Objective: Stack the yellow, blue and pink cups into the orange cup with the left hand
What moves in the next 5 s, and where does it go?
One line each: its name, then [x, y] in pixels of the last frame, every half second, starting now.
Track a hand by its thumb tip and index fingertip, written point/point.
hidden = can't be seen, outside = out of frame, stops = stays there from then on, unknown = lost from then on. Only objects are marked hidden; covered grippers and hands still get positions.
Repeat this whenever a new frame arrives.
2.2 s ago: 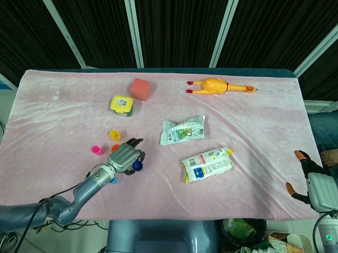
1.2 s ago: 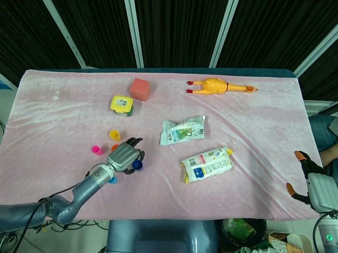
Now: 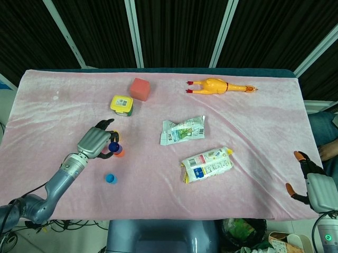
yellow cup: [115, 135] [115, 135] [115, 135] [115, 135] [115, 135] [117, 135] [116, 134] [116, 137] [117, 146] [117, 147] [118, 149]
left robot hand: [112, 153]/[117, 142] [112, 155]/[119, 138] [108, 153]/[119, 127] [106, 145]/[115, 122] [111, 142]/[117, 126] [115, 140]/[119, 129] [116, 138]/[118, 128] [115, 142]/[117, 132] [116, 151]/[118, 140] [115, 152]/[119, 140] [110, 160]/[122, 137]

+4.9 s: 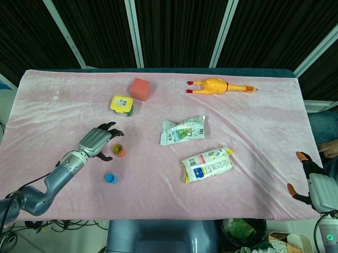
light blue cup: [111, 179] [111, 179] [111, 179] [111, 178] [109, 177] [110, 161] [115, 148] stops
left robot hand: [112, 158]/[124, 135] [102, 173]/[113, 150] [100, 187]/[112, 166] [108, 187]/[116, 172] [109, 182]/[112, 173] [110, 167]/[112, 157] [115, 153]/[117, 143] [112, 154]/[116, 137] [102, 157]/[113, 126] [86, 162]/[94, 137] [95, 158]/[100, 142]

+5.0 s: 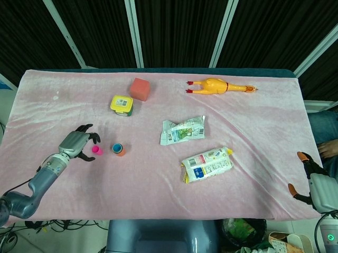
pink cup: [97, 150] [97, 150] [98, 147] [103, 143] [112, 146] [120, 150] [120, 150] [120, 150] [120, 150] [117, 148] [117, 148]
left robot hand: [95, 158]/[100, 142] [98, 154]/[100, 145] [100, 151]/[100, 143] [105, 147]/[105, 139] [112, 150]/[114, 140] [110, 156]/[121, 129] [109, 156]/[119, 131] [116, 164]/[127, 139] [118, 171]/[130, 147] [110, 169]/[122, 145] [96, 163]/[106, 135]
human hand: [318, 146]/[319, 150] [318, 146]/[319, 150] [318, 146]/[319, 150] [318, 146]/[319, 150] [318, 146]/[319, 150] [318, 143]/[318, 148] [316, 139]/[317, 144] [315, 138]/[316, 142] [315, 139]/[316, 143] [315, 139]/[317, 144] [314, 133]/[315, 138]

